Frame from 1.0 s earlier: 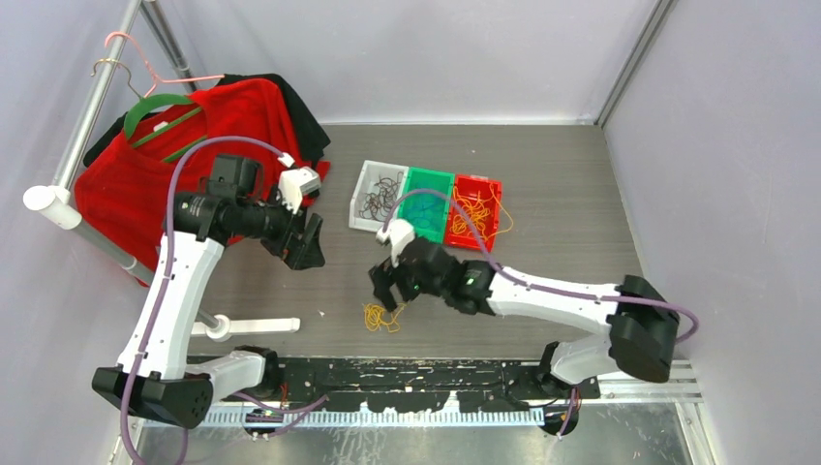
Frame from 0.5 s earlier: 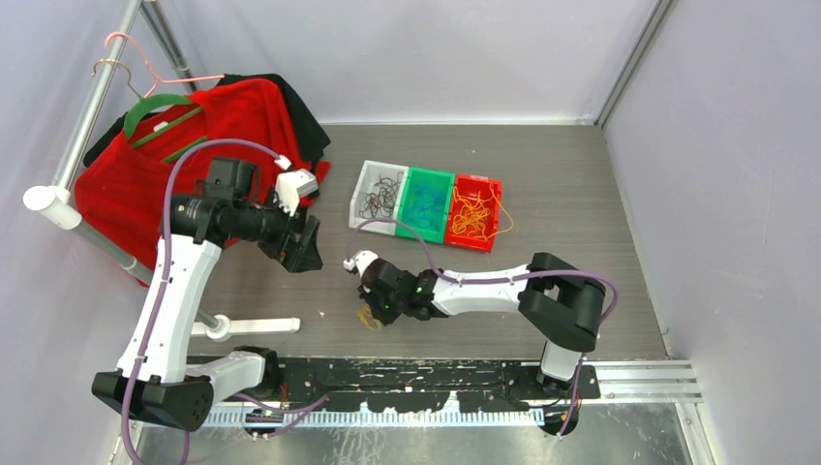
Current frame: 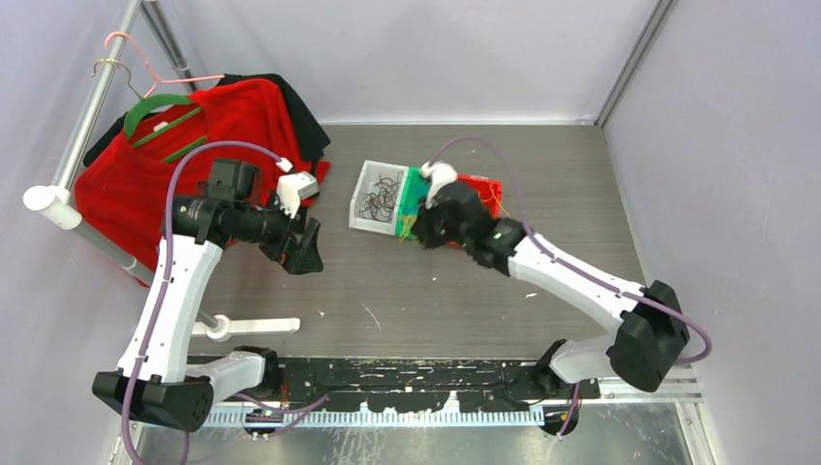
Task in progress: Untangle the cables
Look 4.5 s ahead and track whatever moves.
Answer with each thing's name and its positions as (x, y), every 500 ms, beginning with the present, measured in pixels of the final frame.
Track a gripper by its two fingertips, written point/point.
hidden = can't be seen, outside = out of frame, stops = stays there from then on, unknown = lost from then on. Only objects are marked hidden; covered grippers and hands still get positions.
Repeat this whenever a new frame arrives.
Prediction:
yellow cable bundle: (410, 229) (461, 222) (472, 219) stops
robot's left gripper: (298, 244)/(323, 266) (297, 246)/(322, 269) (298, 246)/(322, 269) (297, 245)/(321, 269) (296, 246)/(320, 270) (295, 246)/(319, 270) (294, 246)/(318, 270) (294, 248)/(319, 270) (286, 238)/(316, 249) (293, 238)/(323, 241)
robot's right gripper: (413, 231)/(414, 230) (468, 199)/(474, 199) (485, 192)/(520, 200) (497, 210)/(514, 223) (504, 208)/(506, 210) (488, 202)/(489, 202) (470, 203)/(471, 203) (463, 199)/(493, 205) (521, 191)/(558, 205) (554, 223)/(587, 241)

